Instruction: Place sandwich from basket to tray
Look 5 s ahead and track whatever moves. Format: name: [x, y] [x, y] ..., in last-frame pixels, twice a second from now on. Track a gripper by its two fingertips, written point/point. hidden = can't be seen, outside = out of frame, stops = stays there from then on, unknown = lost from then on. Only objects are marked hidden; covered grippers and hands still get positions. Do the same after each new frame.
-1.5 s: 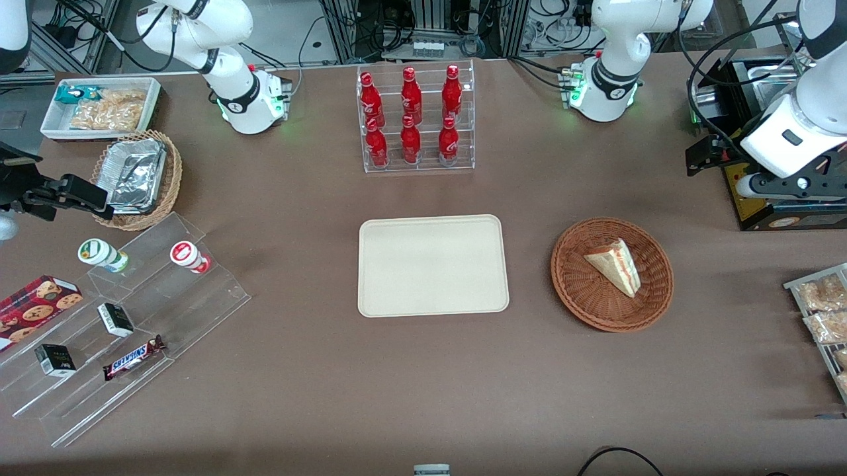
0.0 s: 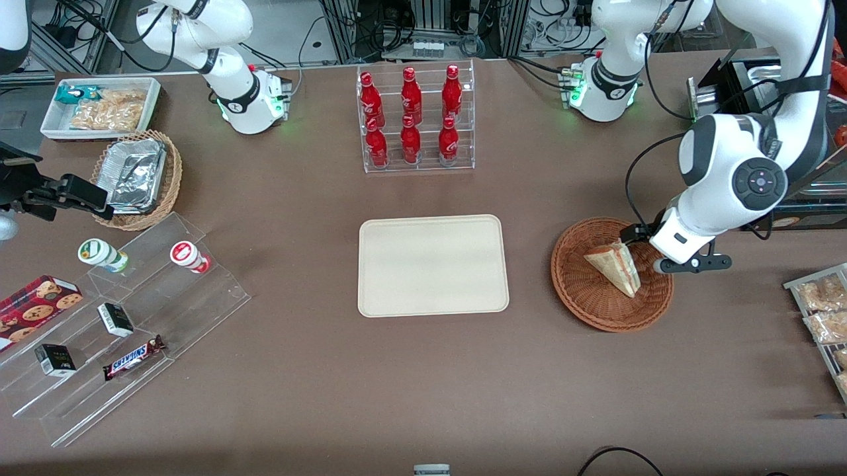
triangular sandwich: [614, 266] [614, 266] [614, 266] [614, 266] [613, 267] [585, 268] [519, 266] [454, 264] [438, 264] stops
gripper: [628, 242]/[668, 238] [617, 256]/[647, 237] [620, 272]/[632, 242] [613, 271]/[624, 241] [614, 256]/[622, 244] [589, 260]/[595, 258] [516, 263]/[522, 263] [456, 244]/[462, 244] [436, 246]/[441, 245] [432, 249]/[438, 248] [420, 254]/[449, 248]

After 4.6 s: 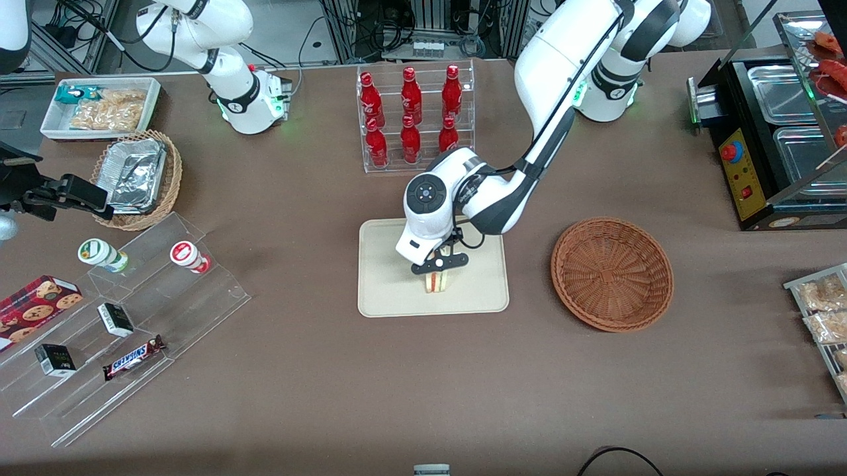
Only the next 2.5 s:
gripper: [432, 250]/[440, 248] [421, 253]/[453, 245] [482, 263]/[520, 248] [565, 246]/[609, 239] [639, 207]/[688, 209] [681, 197]/[734, 200]

